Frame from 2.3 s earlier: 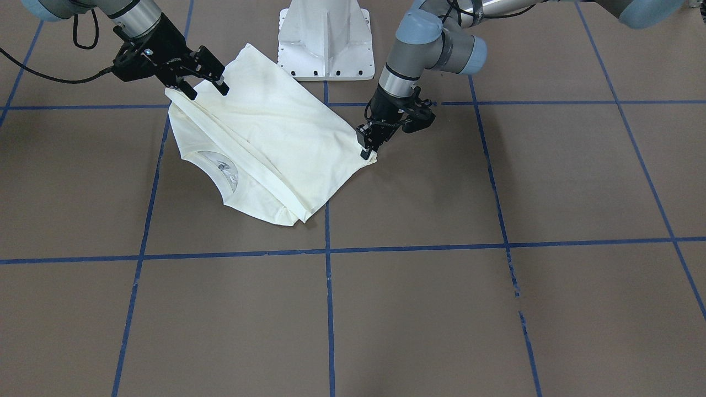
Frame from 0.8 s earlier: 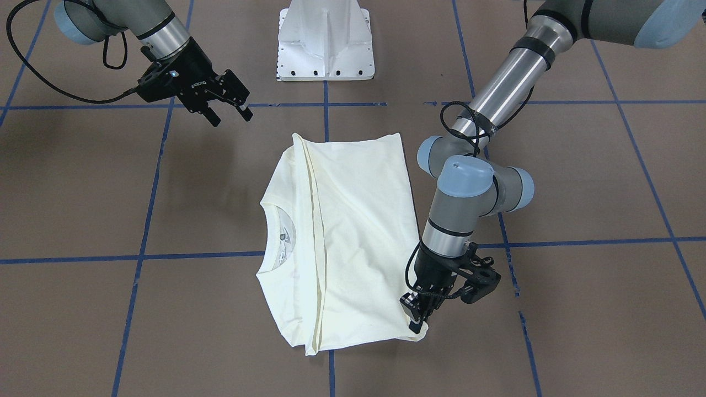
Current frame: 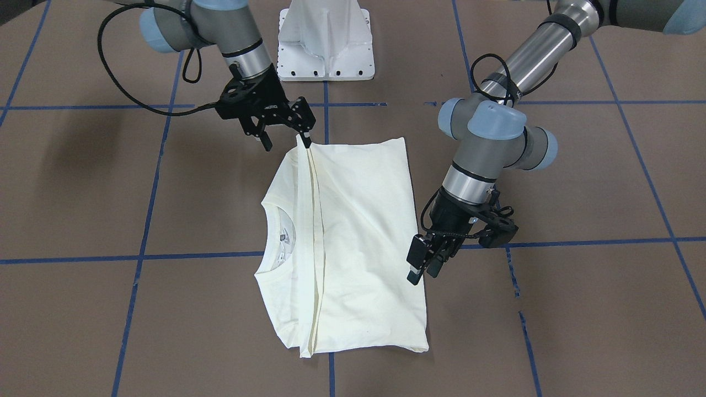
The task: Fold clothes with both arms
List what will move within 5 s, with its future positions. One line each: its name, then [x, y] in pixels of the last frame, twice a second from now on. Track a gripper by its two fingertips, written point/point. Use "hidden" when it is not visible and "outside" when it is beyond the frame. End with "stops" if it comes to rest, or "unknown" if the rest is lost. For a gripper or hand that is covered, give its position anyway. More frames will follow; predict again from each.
robot's left gripper: [429, 278]/[411, 285] [450, 260]/[432, 266] [456, 259]/[439, 265] [456, 259]/[439, 265] [455, 258]/[438, 265] [453, 256]/[435, 263] [452, 254]/[434, 260] [452, 253]/[433, 259] [450, 251]/[431, 257] stops
robot's right gripper: [306, 147]/[270, 150] [319, 154]/[282, 165] [314, 153]/[280, 165] [297, 161]/[265, 174] [264, 160]/[230, 174] [300, 172]/[266, 187] [310, 195]/[275, 208] [275, 224]/[237, 236] [286, 220]/[245, 230] [332, 174]/[294, 176] [327, 145]/[300, 143]

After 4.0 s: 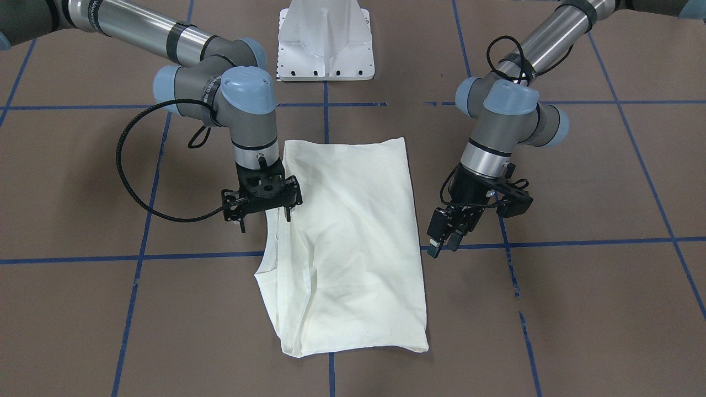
white T-shirt: [346, 249] [346, 249] [346, 249] [346, 249] [346, 249] [346, 249] [346, 248] [342, 244] [338, 239] stops
robot's left gripper: [450, 251]/[431, 257] [447, 248]/[428, 253] [447, 248]/[428, 252] [447, 248]/[428, 252] [446, 247]/[428, 252] [445, 247]/[427, 251] [446, 247]/[428, 251] [447, 245]/[429, 250] [427, 202]/[410, 204] [404, 149]/[389, 154] [395, 129]/[381, 136]
robot's right gripper: [285, 220]/[245, 230] [332, 174]/[294, 177] [327, 145]/[300, 144] [319, 145]/[295, 142] [310, 155]/[285, 151] [304, 156]/[282, 152] [297, 157]/[291, 156] [295, 156]/[294, 156] [287, 143]/[286, 143] [282, 138]/[281, 138] [283, 137]/[282, 137]

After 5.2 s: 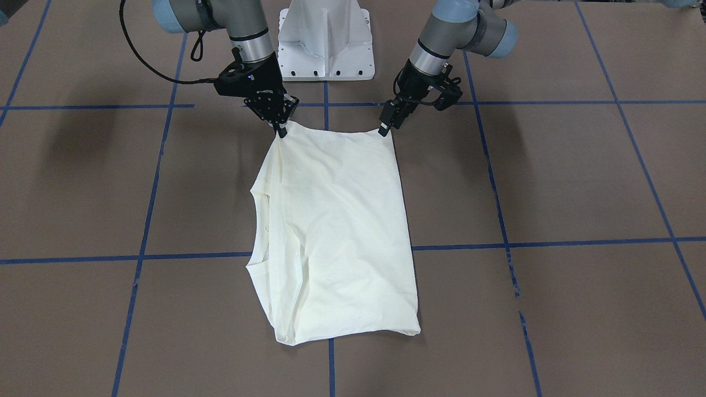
white T-shirt: [334, 236] [334, 236] [334, 236] [334, 236] [328, 208] [321, 171] [315, 135] [314, 155] [313, 171] [310, 177] [310, 181]
robot's left gripper: [394, 129]/[381, 136] [393, 131]/[381, 137] [390, 129]/[380, 134] [382, 132]/[381, 132] [382, 121]/[381, 121] [374, 70]/[373, 70] [370, 45]/[369, 45] [369, 98]/[368, 99] [372, 151]/[372, 151] [364, 187]/[364, 187] [369, 217]/[368, 217]
robot's right gripper: [283, 137]/[281, 137] [283, 137]/[281, 137] [283, 137]/[281, 137] [283, 136]/[282, 136] [286, 127]/[285, 127] [276, 76]/[275, 76] [271, 46]/[270, 46] [271, 82]/[269, 82] [267, 132]/[266, 132] [259, 158]/[257, 158] [258, 190]/[251, 187]

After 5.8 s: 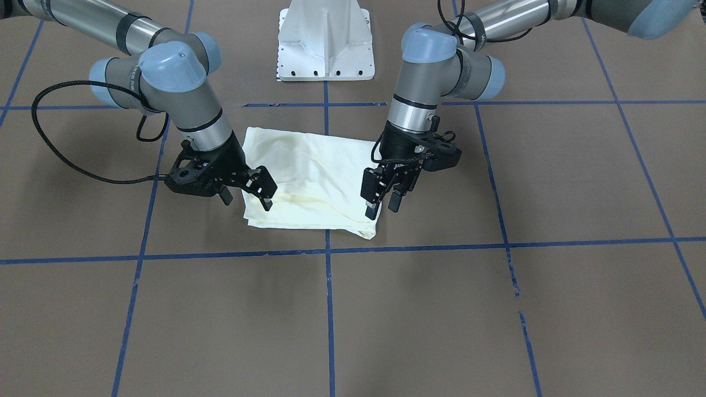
white T-shirt: [313, 182] [313, 182] [313, 182] [313, 182] [313, 182] [313, 182] [313, 182] [309, 185] [299, 193] stops
robot's left gripper: [391, 213]/[370, 220] [395, 207]/[374, 213] [399, 208]/[378, 215] [408, 211]/[388, 218] [412, 214]/[392, 220] [410, 213]/[390, 220] [408, 212]/[388, 218] [404, 210]/[385, 216] [399, 206]/[379, 212] [394, 204]/[375, 209] [354, 182]/[349, 183]
robot's right gripper: [267, 209]/[230, 204] [287, 197]/[255, 191] [276, 201]/[257, 195] [269, 195]/[250, 186] [268, 194]/[252, 183] [271, 201]/[257, 190] [267, 196]/[260, 190] [255, 198]/[254, 197] [239, 212]/[239, 212] [232, 223]/[223, 218] [233, 225]/[223, 220]

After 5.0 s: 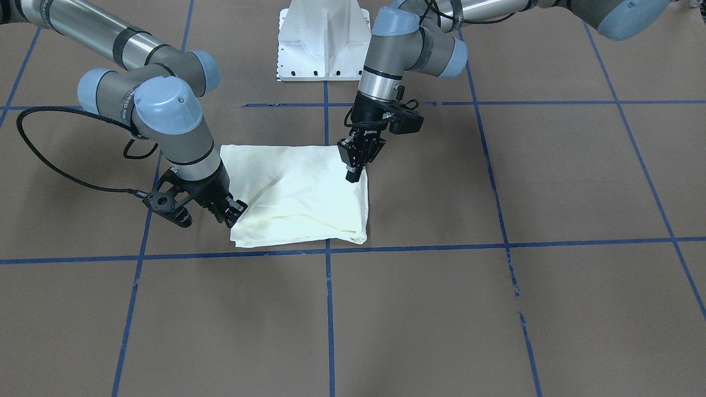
robot's left gripper: [356, 183]/[349, 185] [353, 175]/[353, 175] [355, 175]/[355, 175] [362, 177]/[362, 177] [376, 176]/[376, 176] [409, 180]/[409, 180] [468, 182]/[468, 182] [571, 179]/[569, 179] [689, 166]/[661, 159] outside/[698, 139] outside/[696, 125]
robot's right gripper: [233, 225]/[223, 220] [236, 222]/[228, 218] [236, 217]/[227, 213] [237, 214]/[226, 209] [229, 204]/[218, 199] [221, 195]/[209, 191] [193, 181]/[173, 177] [104, 179]/[56, 182] outside outside outside

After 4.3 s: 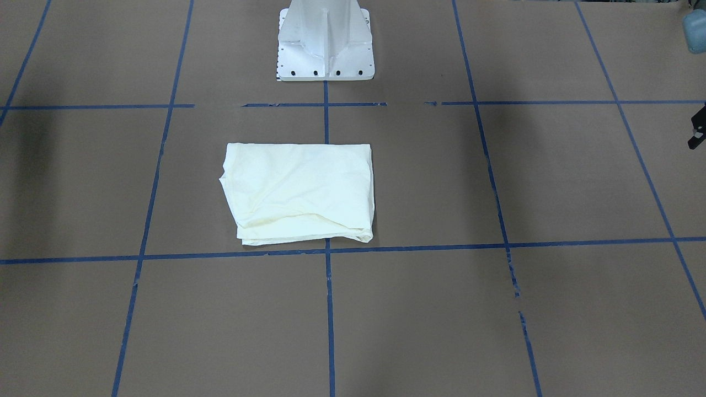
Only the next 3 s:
robot's left gripper: outside/[692, 148] outside/[697, 129] outside/[695, 124] outside/[696, 130] outside/[697, 136] outside/[696, 133] outside/[695, 129]

